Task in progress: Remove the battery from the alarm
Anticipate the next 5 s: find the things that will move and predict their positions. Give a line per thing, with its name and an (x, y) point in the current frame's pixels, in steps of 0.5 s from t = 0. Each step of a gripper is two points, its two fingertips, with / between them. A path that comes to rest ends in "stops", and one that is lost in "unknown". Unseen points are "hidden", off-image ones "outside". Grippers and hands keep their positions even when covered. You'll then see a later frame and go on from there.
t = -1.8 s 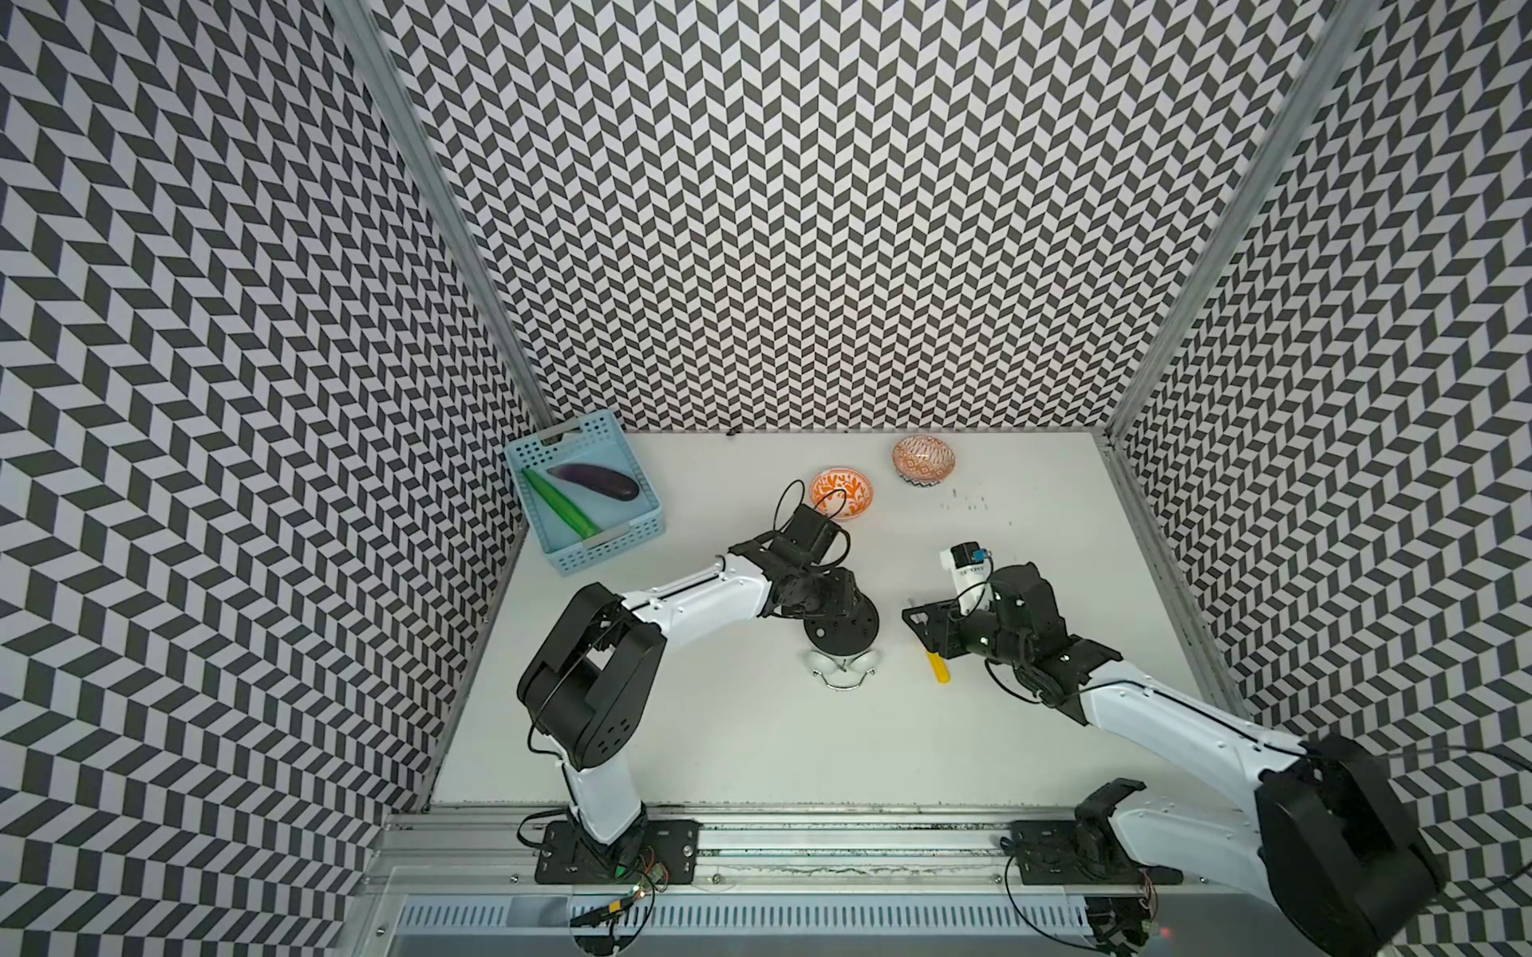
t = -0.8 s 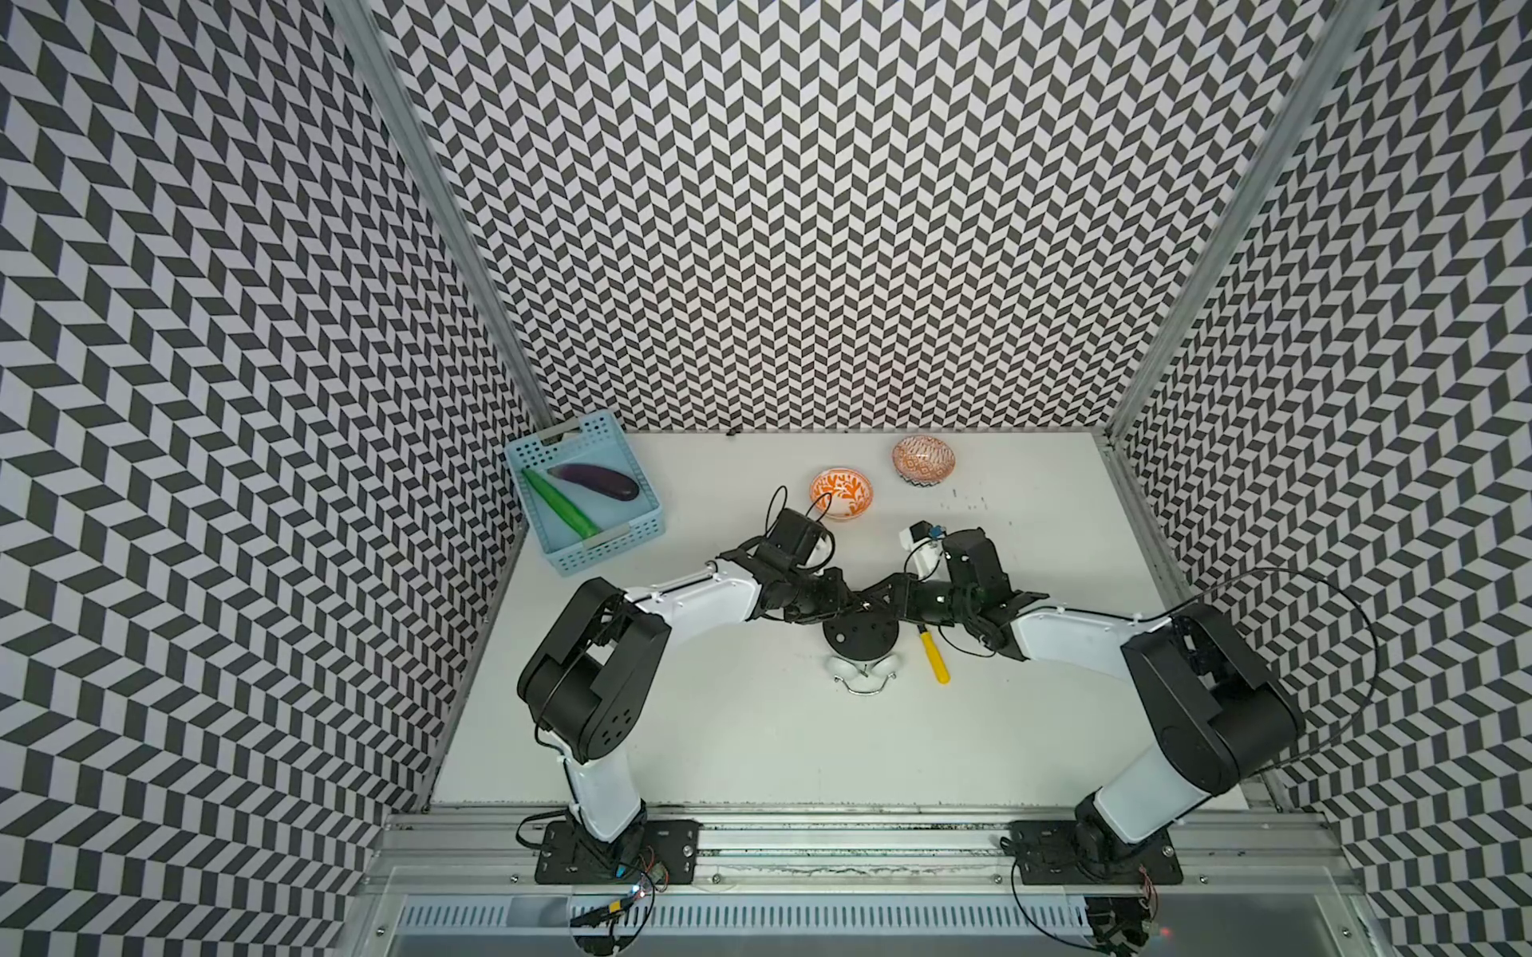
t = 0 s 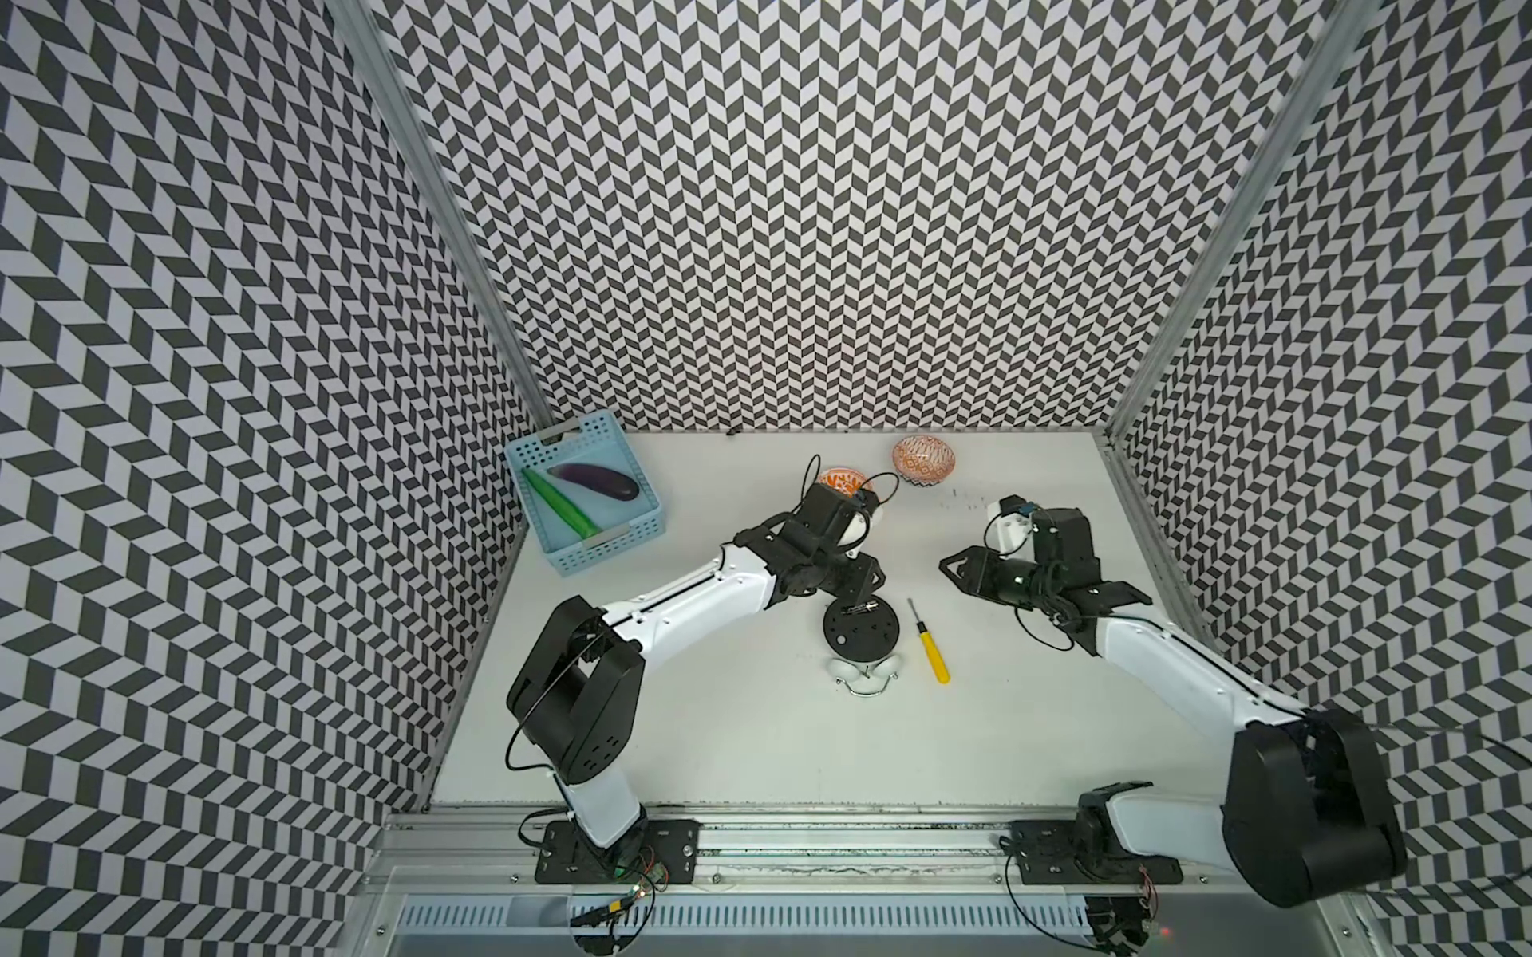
yellow-handled screwdriver: (931, 646) (931, 646) (931, 646) (969, 637) (1039, 636) (1080, 640) (1093, 643) (1081, 641) stops
small black battery: (862, 612) hidden hidden hidden (866, 608) (866, 608) hidden hidden hidden hidden (904, 594)
robot's left gripper: (861, 573)/(879, 581) (859, 594)/(874, 609) (863, 603)/(875, 616) (872, 594)/(874, 596) (788, 537)/(798, 542) (859, 597)/(871, 601) (855, 616)/(859, 617) (863, 610)/(867, 611) (866, 605)/(869, 605) (866, 604)/(870, 604) (842, 572)/(873, 575)
robot's right gripper: (938, 565)/(956, 571) (954, 580)/(985, 586) (951, 582)/(979, 587) (951, 582)/(979, 587) (964, 586)/(996, 594) (927, 574)/(954, 579) (895, 577)/(921, 580) (890, 613)/(914, 618) (888, 570)/(910, 573) (872, 580)/(883, 584) (919, 546)/(924, 548)

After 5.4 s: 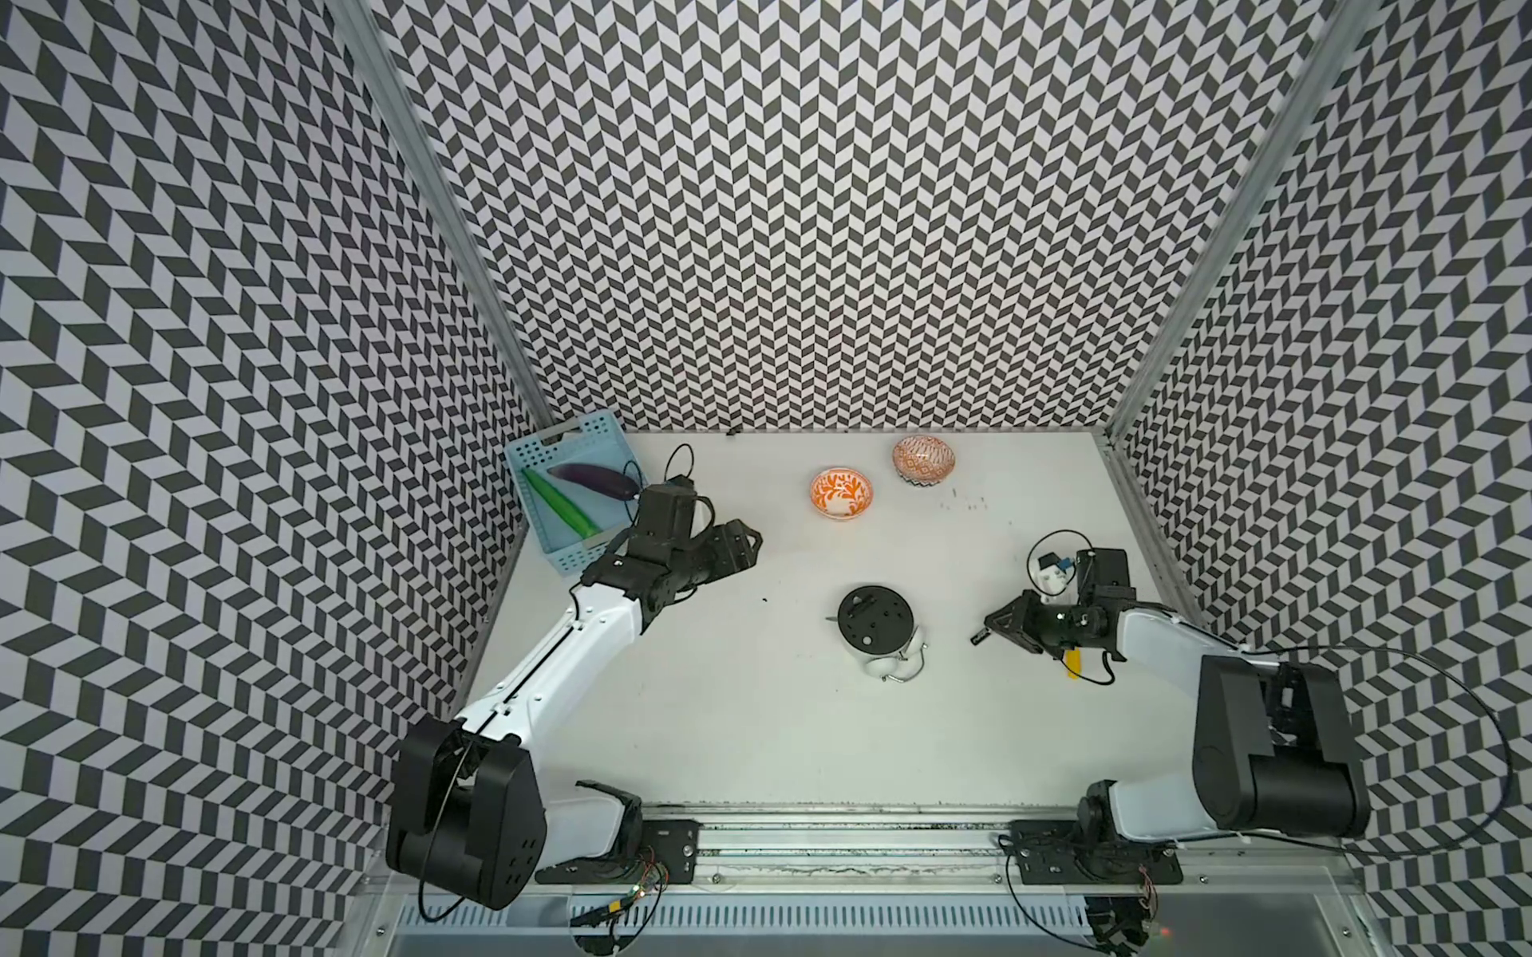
black plastic battery cover: (732, 433) (732, 433) (732, 433) (732, 433) (732, 433) (732, 433) (731, 441) (752, 478) (809, 534) (833, 557) (859, 555)
robot's left gripper: (717, 557)/(758, 541) (719, 548)/(739, 529) (726, 463)/(733, 451) (720, 449)/(724, 439) (725, 442)/(727, 434) (726, 428)/(727, 427) (725, 435)/(725, 434) (716, 472)/(717, 471) (791, 540)/(792, 540) (816, 567)/(816, 567) (839, 565)/(839, 565)
robot's right gripper: (986, 620)/(992, 625) (970, 587)/(1002, 603) (968, 558)/(1006, 574) (964, 554)/(1002, 570) (963, 550)/(1000, 567) (965, 547)/(1002, 564) (965, 547)/(1003, 564) (961, 553)/(997, 568) (905, 598)/(931, 597) (896, 588)/(901, 584) (873, 575)/(873, 571)

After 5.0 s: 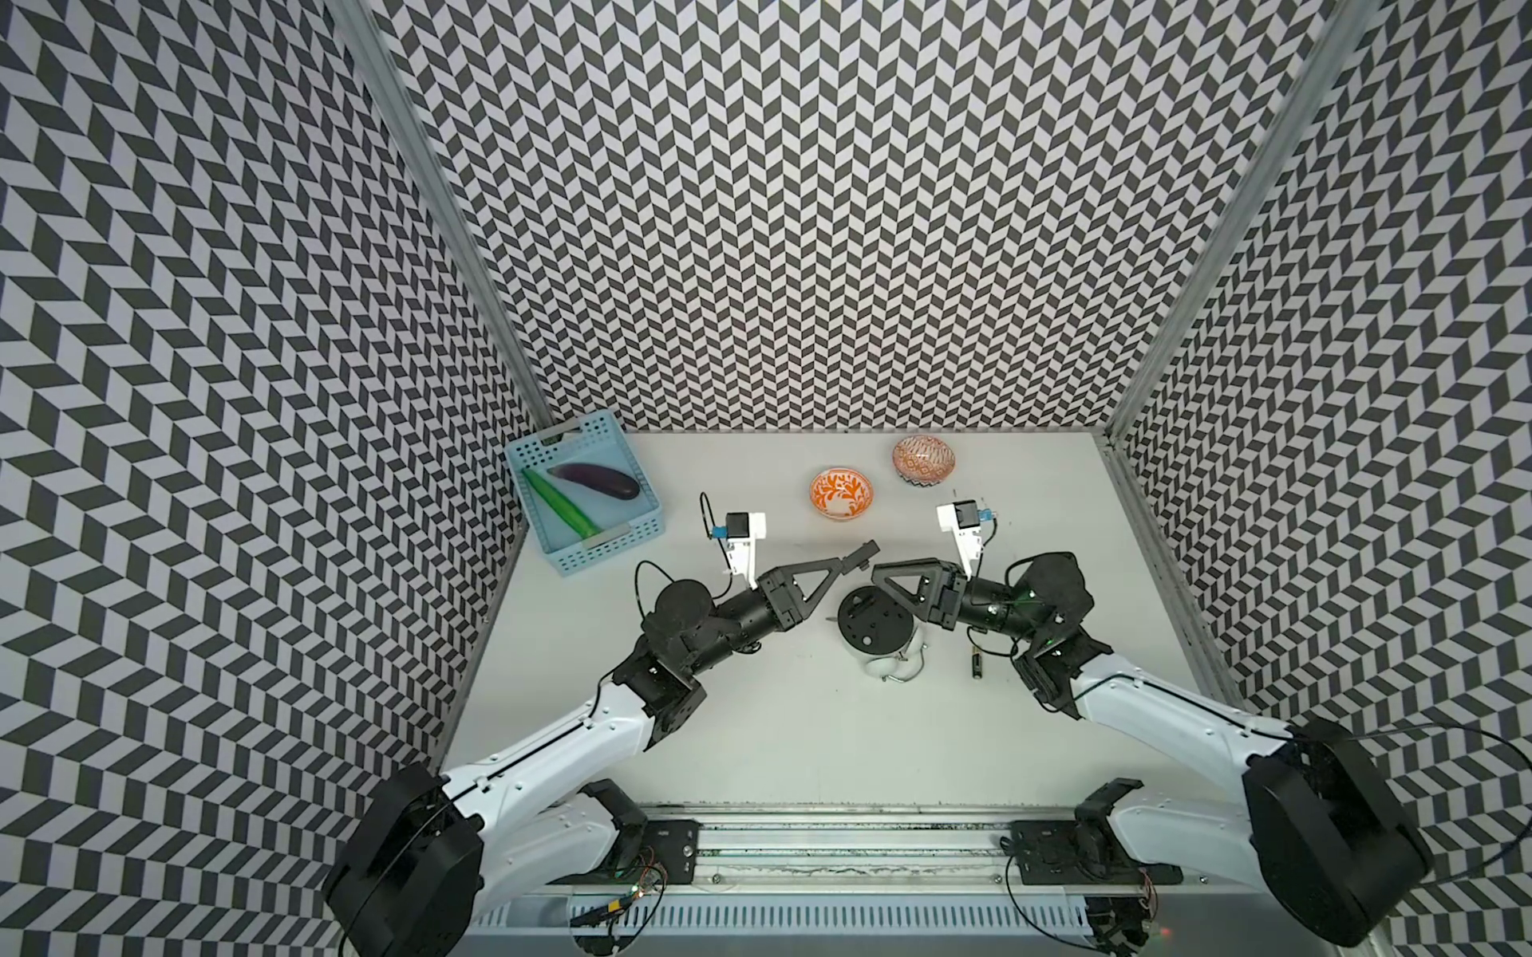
black plastic battery cover: (859, 555) (859, 553) (860, 550) (863, 550) (862, 552) (857, 555) (848, 547) (842, 528) (855, 517) (869, 517) (877, 518)
robot's left gripper: (839, 565)/(839, 565) (843, 565)/(843, 565) (824, 572)/(836, 565) (819, 554)/(833, 539) (836, 561)/(845, 548) (856, 555)/(861, 549) (850, 548)/(850, 548) (840, 516)/(840, 516) (861, 509)/(861, 509) stops
robot's right gripper: (873, 575)/(873, 571) (868, 570)/(867, 568) (864, 555)/(865, 554) (879, 546)/(880, 543) (877, 559)/(877, 557) (868, 557)/(868, 555) (869, 565)/(881, 536) (890, 510)/(897, 498) (880, 510)/(879, 509) stops

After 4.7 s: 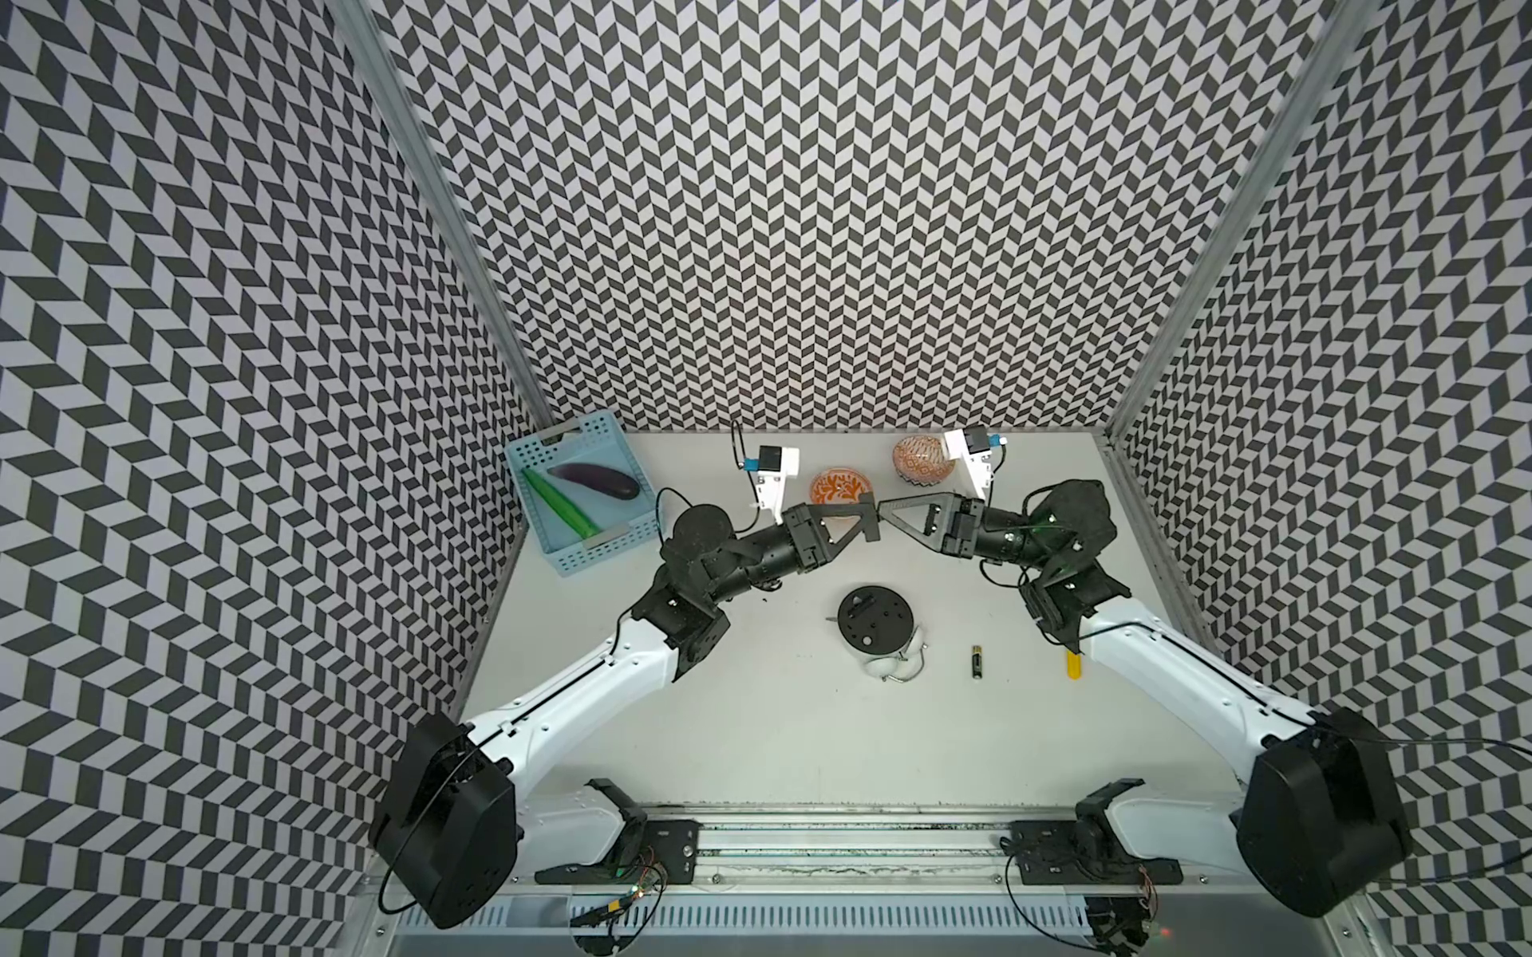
black plastic battery cover: (871, 517) (881, 519) (984, 534) (985, 537) (983, 541) (981, 547) (981, 550) (980, 551) (971, 561) (951, 582) (927, 595)
robot's left gripper: (872, 511)/(872, 511) (861, 523)/(875, 515) (840, 634)/(900, 644) (845, 634)/(902, 658) (736, 659)/(796, 673) (783, 617)/(830, 614) (797, 617)/(826, 614) (812, 624)/(813, 624) (822, 593)/(823, 593) (808, 546)/(842, 569) (786, 657)/(807, 652)
robot's right gripper: (879, 508)/(878, 508) (896, 509)/(896, 508) (994, 527)/(995, 528) (998, 529)/(998, 529) (995, 532)/(996, 533) (992, 542)/(993, 542) (992, 543)/(993, 544) (992, 544)/(993, 544) (973, 558)/(974, 559) (956, 583)/(957, 583) (923, 590)/(924, 590)

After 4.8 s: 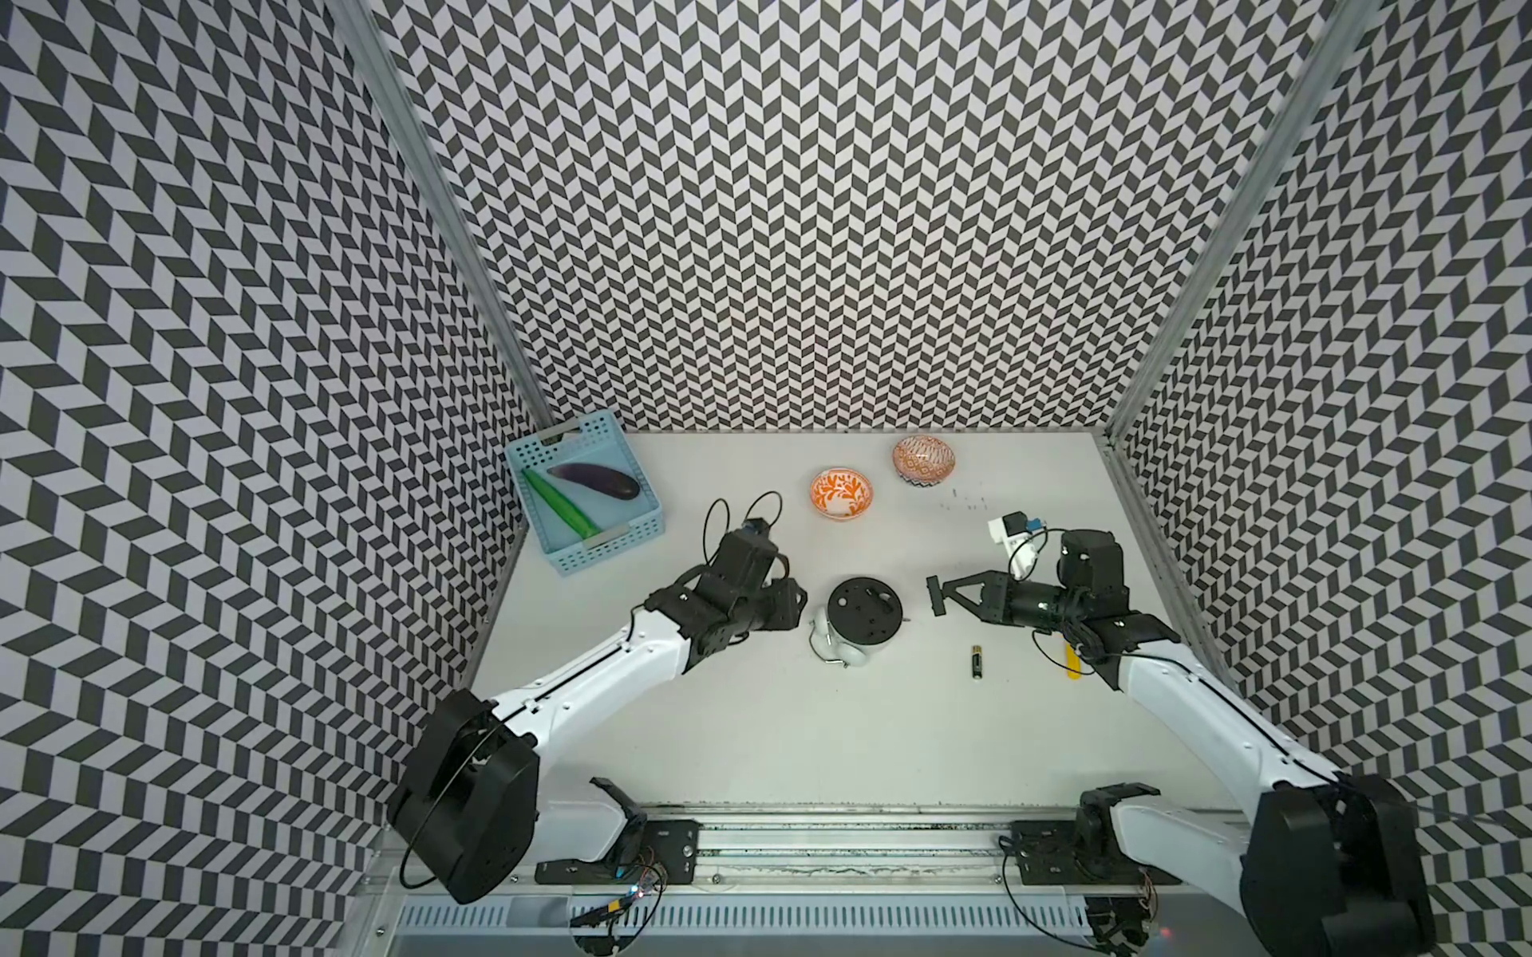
black plastic battery cover: (936, 596) (913, 593) (893, 594) (887, 596) (889, 587) (891, 589) hidden hidden hidden hidden (869, 593)
robot's left gripper: (776, 601)/(802, 600) (807, 660)/(824, 655) (793, 631)/(794, 631) (789, 598)/(805, 600) (787, 573)/(822, 575) (811, 585)/(846, 588) (817, 588)/(848, 590) (818, 590)/(845, 592) (818, 591)/(844, 592) (820, 593)/(846, 593) (809, 574)/(836, 573)
robot's right gripper: (942, 588)/(944, 588) (910, 586)/(911, 586) (897, 586)/(898, 586) (889, 588)/(890, 588) (886, 583)/(888, 584) (884, 587)/(885, 587) (878, 590)/(880, 590) (876, 591)/(877, 592) (876, 592)/(877, 593) (868, 591)/(880, 595) (871, 578)/(890, 582)

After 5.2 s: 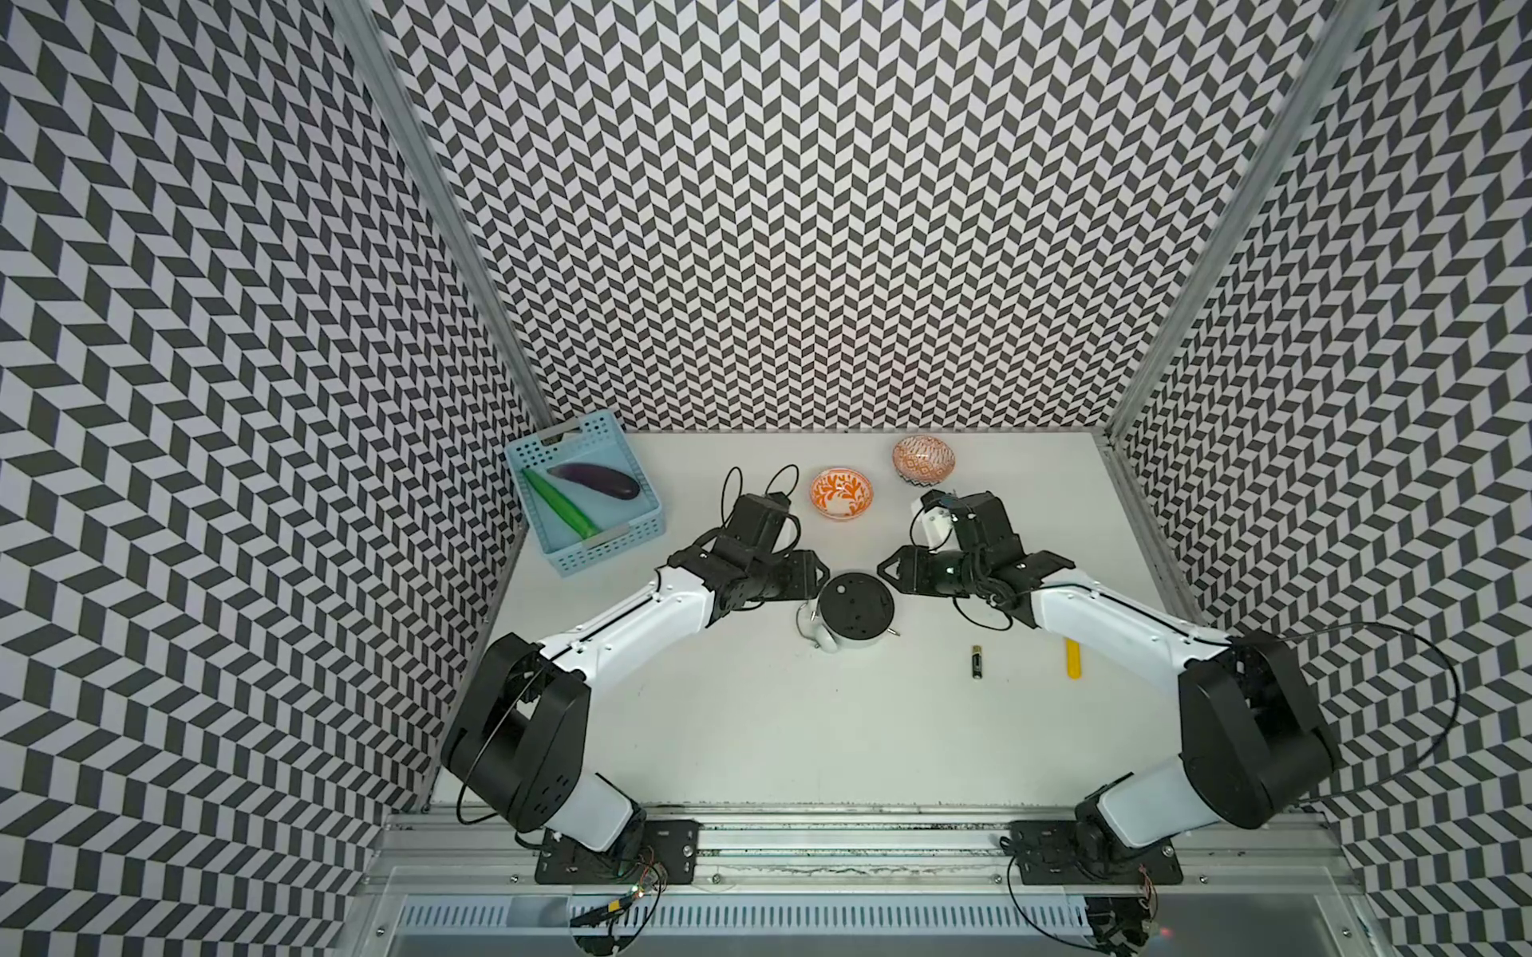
robot's left gripper: (797, 578)/(825, 576) (807, 610)/(831, 608) (801, 613)/(826, 609) (784, 631)/(791, 627) (803, 625)/(804, 624) (800, 603)/(800, 602) (810, 607)/(810, 606) (733, 543)/(762, 525) (704, 573)/(745, 561) (657, 563)/(709, 540) (608, 578)/(667, 567)
robot's right gripper: (880, 569)/(899, 571) (877, 599)/(889, 602) (873, 595)/(882, 597) (876, 559)/(897, 556) (860, 630)/(891, 607) (822, 669)/(860, 622) (821, 635)/(849, 612) (839, 621)/(862, 598) (852, 626)/(867, 620) (918, 553)/(957, 552) (1033, 566)/(1094, 575)

